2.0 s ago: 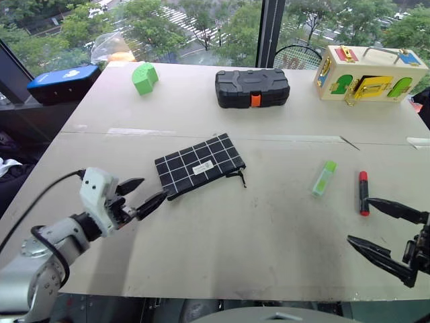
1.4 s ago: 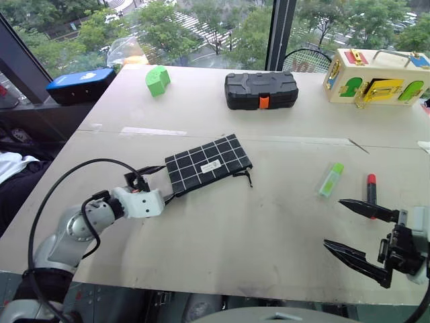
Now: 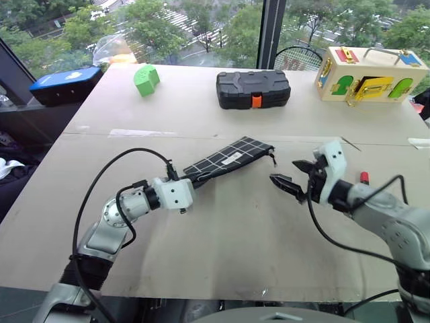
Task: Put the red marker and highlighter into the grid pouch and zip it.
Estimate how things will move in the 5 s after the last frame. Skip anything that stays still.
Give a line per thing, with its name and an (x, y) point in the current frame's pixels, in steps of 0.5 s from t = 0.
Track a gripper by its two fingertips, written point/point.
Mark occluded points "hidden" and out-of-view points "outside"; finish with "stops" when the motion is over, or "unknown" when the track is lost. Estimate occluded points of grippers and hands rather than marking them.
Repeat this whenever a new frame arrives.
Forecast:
black grid pouch: (229, 160) (235, 165) (237, 164) (243, 161) (244, 160) (245, 160) (249, 159) (256, 159) (261, 156) stops
left gripper: (208, 173)/(212, 176) (214, 176)/(217, 178) (215, 176)/(218, 178) (216, 168)/(218, 172) (218, 161)/(220, 165) (219, 162)/(222, 165) (222, 162)/(225, 166) (232, 164)/(234, 168) (236, 161)/(239, 164) (237, 162)/(239, 165) (239, 164)/(241, 167)
right gripper: (269, 176)/(292, 162) (265, 168)/(286, 159) (272, 162)/(277, 158) (272, 173)/(277, 169) (271, 173)/(275, 170) (257, 172)/(260, 169) (241, 172)/(244, 170) (224, 180)/(227, 178) (230, 182)/(241, 166) (255, 177)/(263, 161) (269, 178)/(274, 159)

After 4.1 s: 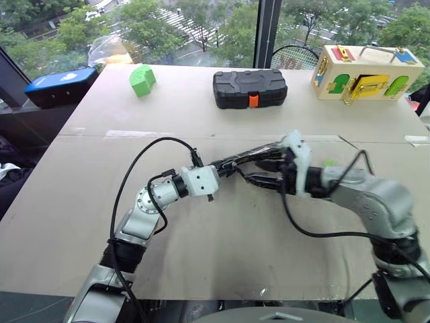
black grid pouch: (259, 155) (260, 157) (261, 159) (261, 158) (256, 147) (259, 147) (267, 153) (279, 166) (273, 152) (277, 156) (278, 156)
green highlighter: (324, 177) (322, 177) (320, 176) (321, 176) (325, 176) (327, 170) (300, 166) hidden hidden hidden hidden
red and black marker: (363, 191) (361, 191) (359, 190) hidden hidden (367, 193) (363, 191) (363, 191) (370, 195) (366, 192) (345, 179)
left gripper: (234, 160)/(237, 164) (237, 162)/(239, 165) (239, 164)/(241, 167) (238, 162)/(240, 166) (232, 154)/(234, 158) (234, 153)/(237, 156) (241, 155)/(243, 159) (257, 170)/(259, 174) (243, 158)/(245, 161) (247, 158)/(249, 161) (248, 159)/(250, 162)
right gripper: (244, 177)/(255, 163) (258, 177)/(265, 161) (270, 178)/(276, 157) (280, 177)/(291, 151) (307, 173)/(324, 167) (325, 183)/(333, 182) (310, 184)/(320, 174) (287, 174)/(292, 168) (316, 178)/(335, 161) (355, 199)/(376, 196) (354, 193)/(362, 184)

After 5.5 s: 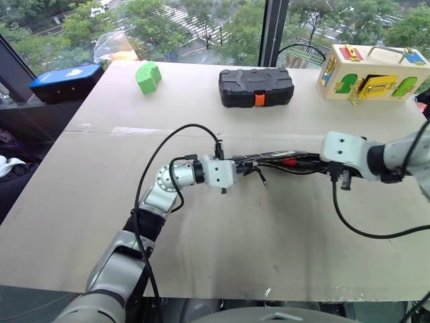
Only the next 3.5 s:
black grid pouch: (282, 162) (289, 159) (289, 155) (290, 157) (290, 157) (288, 157) (279, 157) (271, 157)
right gripper: (300, 166)/(302, 159) (291, 166)/(296, 155) (265, 191)/(274, 177) (252, 170)/(256, 166) (255, 168)/(258, 165) (267, 166)/(270, 163) (308, 164)/(315, 161) (341, 164)/(351, 159)

